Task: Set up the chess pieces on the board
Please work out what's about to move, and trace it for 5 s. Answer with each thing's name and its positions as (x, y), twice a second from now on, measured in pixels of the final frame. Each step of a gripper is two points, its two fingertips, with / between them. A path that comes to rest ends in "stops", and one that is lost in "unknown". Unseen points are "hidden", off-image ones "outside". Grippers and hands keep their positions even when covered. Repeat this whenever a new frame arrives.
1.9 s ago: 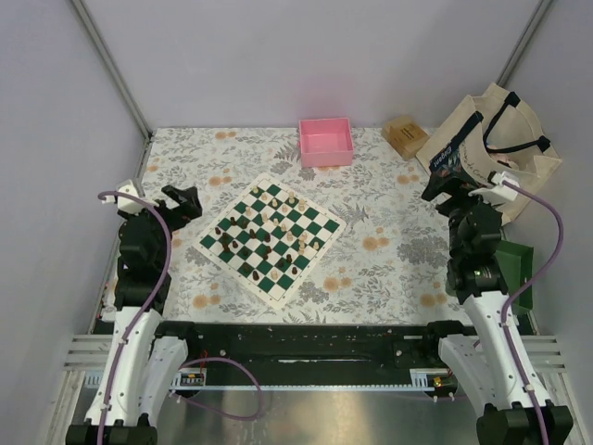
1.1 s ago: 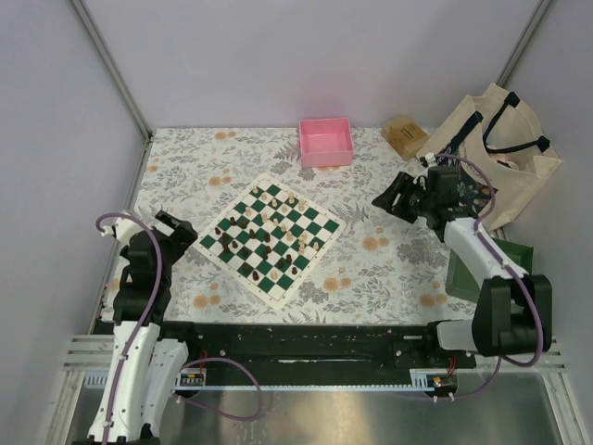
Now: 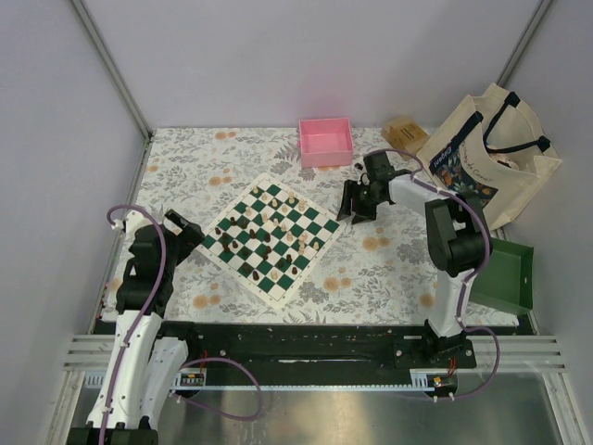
green and white chessboard mat: (270, 238) (270, 238) (270, 238) (271, 239) (275, 240) (290, 241) (302, 244) (308, 245) (311, 248) stops
cream chess piece: (274, 274) (274, 274) (274, 274) (274, 275) (275, 276) (281, 277) (285, 278) stops
cream chess piece: (276, 221) (276, 221) (276, 221) (277, 221) (283, 223) (298, 223) (306, 223) (311, 224) (315, 226) stops
cream chess piece: (301, 248) (301, 248) (301, 248) (302, 249) (306, 253) (315, 260) (322, 267) (324, 271) (323, 276) stops
cream chess piece: (289, 235) (289, 235) (289, 235) (291, 236) (295, 238) (307, 243) (316, 249) (322, 254) (323, 258) stops
robot's left gripper: (173, 247)/(197, 226) (175, 247)/(199, 226) (176, 247)/(201, 227) (176, 248)/(201, 227) (178, 250)/(203, 230) (185, 252)/(209, 232) (189, 250)/(212, 231) stops
robot's right gripper: (338, 219)/(352, 222) (334, 223)/(345, 225) (337, 226)/(340, 226) (338, 227)/(338, 227) (345, 232)/(345, 232) (360, 247)/(360, 247) (368, 261)/(368, 261) (372, 268)/(372, 268) (372, 278)/(372, 278) (373, 278)/(380, 282) (370, 252)/(381, 257)

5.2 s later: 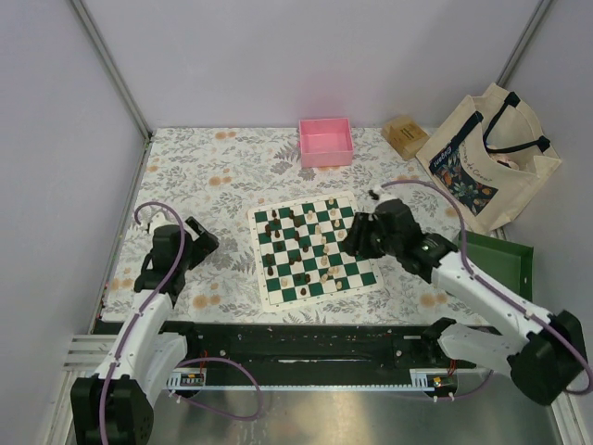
cream chess piece: (284, 282) (284, 282) (284, 282) (284, 282) hidden hidden (346, 203) (346, 205) (346, 207) stops
robot's right gripper: (340, 246)/(353, 247) (287, 279)/(299, 271) (283, 280)/(294, 271) (280, 282)/(288, 275) (282, 278)/(283, 278) (311, 214)/(311, 214) (347, 194)/(348, 194) (347, 205)/(347, 205) (348, 207)/(349, 207) (345, 206)/(348, 206) (343, 201)/(348, 200)

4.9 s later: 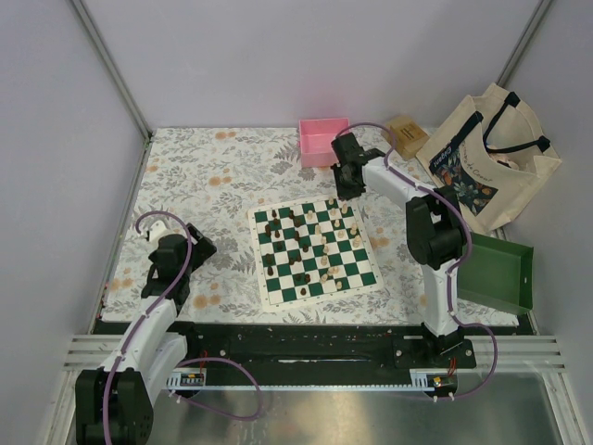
robot's right gripper: (343, 199)/(347, 199) (343, 203)/(349, 202) (344, 206)/(346, 205) (345, 205)/(347, 205) (345, 206)/(347, 205) (345, 206)/(349, 206) (343, 204)/(351, 202) (324, 205)/(334, 202) (312, 226)/(323, 222) stops

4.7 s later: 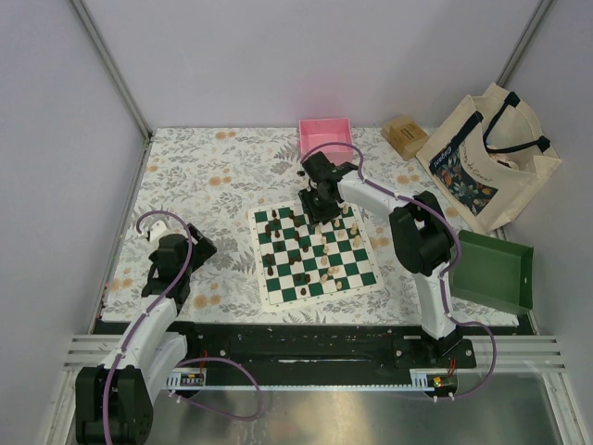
cream chess piece: (318, 229) (319, 227) (321, 224) (347, 244) (362, 257) (363, 261) stops
robot's right gripper: (312, 227)/(323, 223) (316, 229)/(321, 227) (318, 224)/(323, 222) (357, 247)/(362, 246) (359, 252)/(364, 251) (363, 263)/(368, 262) (361, 265)/(370, 263) (349, 252)/(359, 250) (323, 271)/(334, 268) (318, 275)/(329, 272) (320, 274)/(323, 273)

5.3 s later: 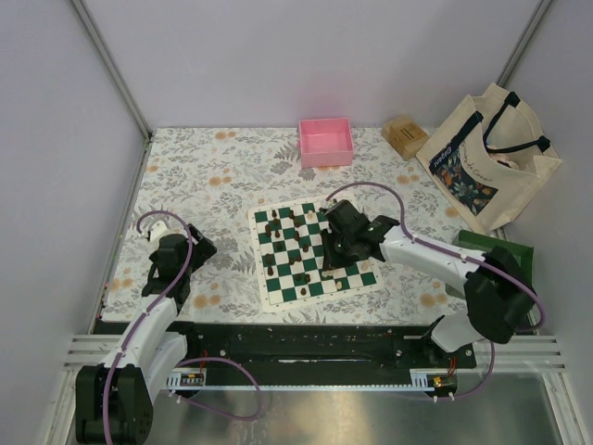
cream chess piece: (326, 273) (359, 248) (359, 252) stops
robot's right gripper: (325, 268)/(328, 267) (357, 239)/(360, 238) (358, 248)/(361, 247) (361, 248)/(364, 247) (361, 248)/(364, 248) (360, 247)/(364, 247) (359, 249)/(363, 249) (356, 244)/(367, 243) (324, 253)/(336, 251) (317, 255)/(329, 252) (321, 256)/(323, 256)

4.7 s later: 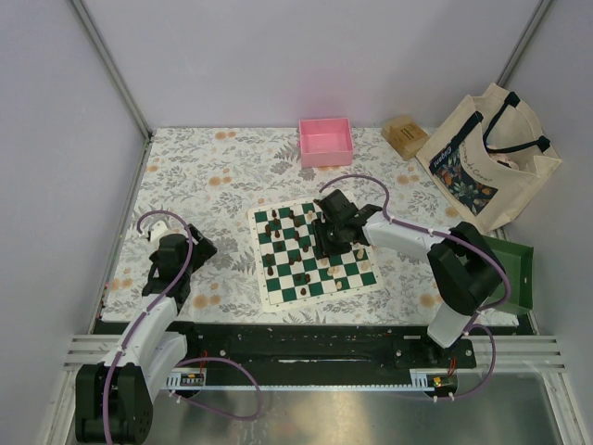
cream chess piece: (324, 260) (323, 258) (332, 224) (348, 213) (350, 214) (351, 216) stops
robot's right gripper: (317, 257)/(327, 255) (320, 254)/(323, 253) (327, 216)/(330, 215) (346, 207)/(349, 206) (349, 209)/(352, 209) (350, 210)/(353, 210) (350, 213)/(353, 213) (347, 214)/(354, 214) (344, 208)/(354, 207) (318, 199)/(329, 197) (306, 207)/(317, 206)

